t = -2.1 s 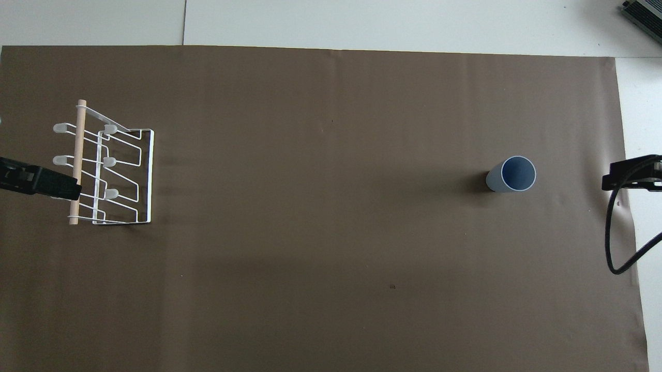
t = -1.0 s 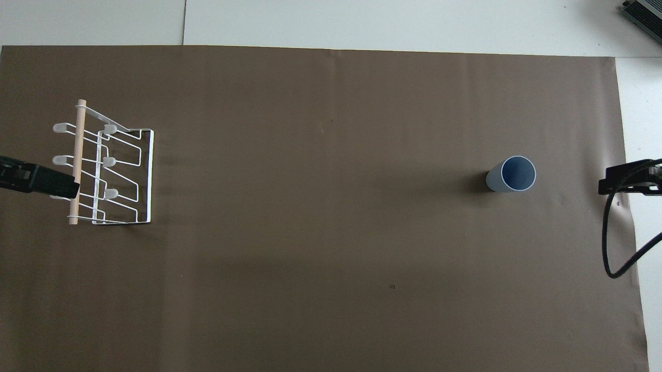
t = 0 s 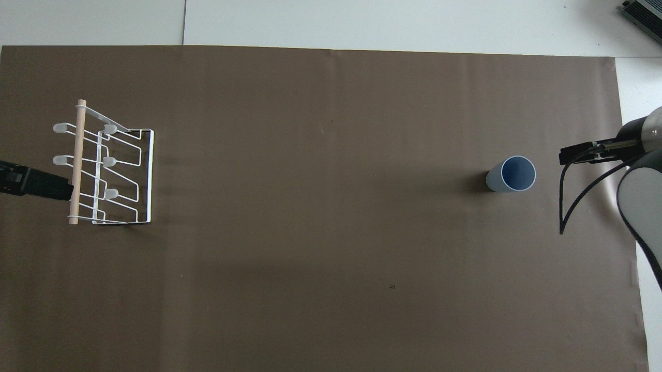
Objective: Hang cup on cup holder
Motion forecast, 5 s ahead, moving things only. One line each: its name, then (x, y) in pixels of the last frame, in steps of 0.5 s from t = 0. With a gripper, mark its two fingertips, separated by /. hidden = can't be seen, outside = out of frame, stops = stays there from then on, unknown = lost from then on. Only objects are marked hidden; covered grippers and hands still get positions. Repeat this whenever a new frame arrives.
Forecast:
light blue cup: (511, 175) (511, 175) (511, 175) (511, 175) (510, 174) (508, 167) (504, 155) (486, 155) (466, 160) (457, 145) (454, 157)
robot's left gripper: (64, 191)/(2, 181) (64, 192)/(1, 182) (64, 192)/(1, 182) (64, 192)/(1, 182) (64, 192)/(1, 182) (64, 192)/(1, 182) (64, 192)/(1, 182) (64, 192)/(1, 182) (64, 192)/(1, 182) (64, 192)/(2, 182) (115, 189)/(56, 193)
robot's right gripper: (612, 154)/(564, 159) (569, 165)/(529, 175) (554, 164)/(517, 170) (551, 165)/(516, 171) (531, 170)/(524, 171) (529, 160)/(527, 160) (525, 154)/(523, 154) (502, 151)/(500, 151) (479, 166)/(478, 165) (466, 149)/(466, 149) (462, 164)/(463, 163)

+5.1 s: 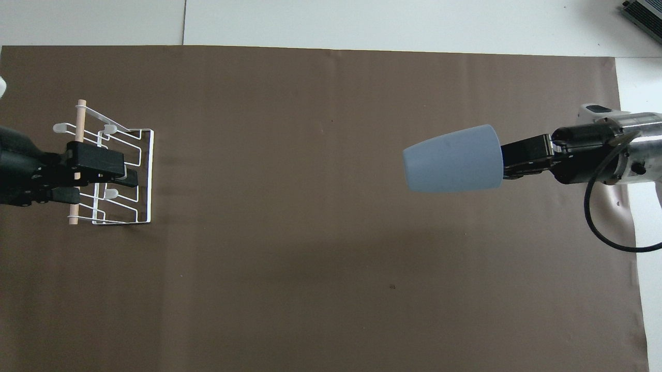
light blue cup: (454, 160) (428, 159) (386, 161) (366, 168) (358, 172) (361, 171) (363, 172) (367, 174) (371, 174) (375, 176) (368, 172)
robot's left gripper: (129, 181)/(73, 195) (192, 124)/(165, 184) (265, 112)/(259, 186) (288, 123)/(297, 191) (307, 132)/(318, 191) (328, 144)/(340, 202) (343, 150)/(356, 209) (352, 150)/(362, 198) (353, 150)/(364, 198) (359, 153)/(370, 201) (352, 148)/(362, 196)
robot's right gripper: (459, 166)/(459, 165) (433, 168)/(434, 167) (386, 170)/(386, 169) (367, 181)/(367, 180) (369, 180)/(369, 179) (372, 179)/(372, 178) (372, 182)/(372, 180) (373, 182)/(373, 181) (375, 182)/(375, 181) (373, 186)/(375, 177) (378, 185)/(381, 173)

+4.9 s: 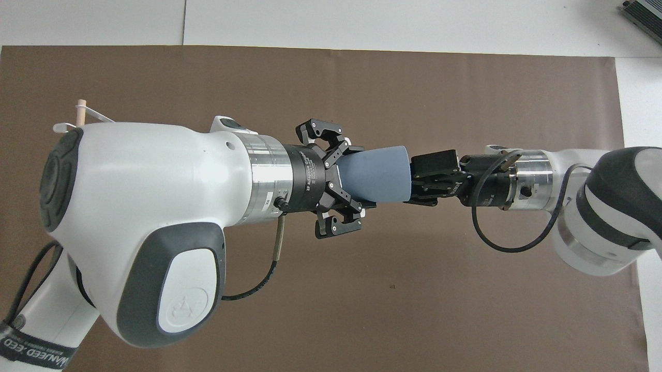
light blue cup: (374, 176) (347, 163) (312, 154) (263, 152) (189, 139) (146, 136) (121, 132) (110, 128) hidden hidden hidden
robot's left gripper: (357, 151)/(368, 199) (328, 137)/(338, 184) (294, 131)/(300, 175) (241, 127)/(242, 169) (168, 114)/(166, 155) (126, 110)/(116, 149) (101, 106)/(88, 143) (90, 101)/(79, 137) (99, 106)/(85, 139) (107, 109)/(92, 141) (110, 112)/(95, 143)
robot's right gripper: (375, 186)/(377, 175) (406, 193)/(409, 181) (457, 193)/(444, 174) (511, 182)/(476, 177) (555, 170)/(513, 168) (625, 166)/(577, 160) (653, 182)/(601, 169) (651, 181)/(598, 169) (648, 174)/(594, 164) (647, 167)/(593, 157) (647, 166)/(593, 156)

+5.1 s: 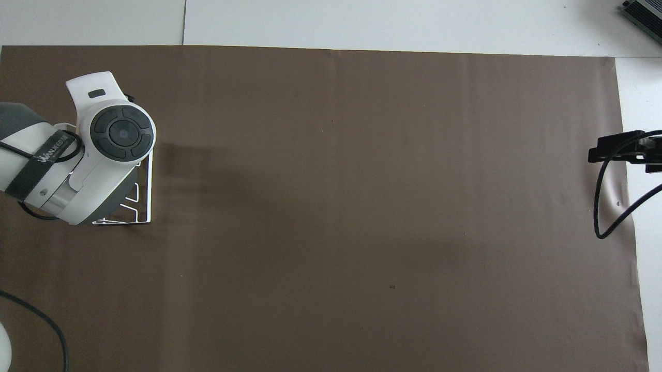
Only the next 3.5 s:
robot's left gripper: (111, 110)/(95, 144) (114, 107)/(96, 146) (133, 98)/(113, 137) (180, 98)/(148, 131) (137, 109)/(88, 136) (100, 137)/(36, 147) (52, 153)/outside (47, 175)/outside
robot's right gripper: (647, 166)/(593, 156) (647, 166)/(593, 156) (652, 165)/(597, 156) (650, 165)/(595, 156) (652, 165)/(597, 156) (656, 167)/(598, 159) (661, 177)/(601, 169) (661, 180)/(600, 172)

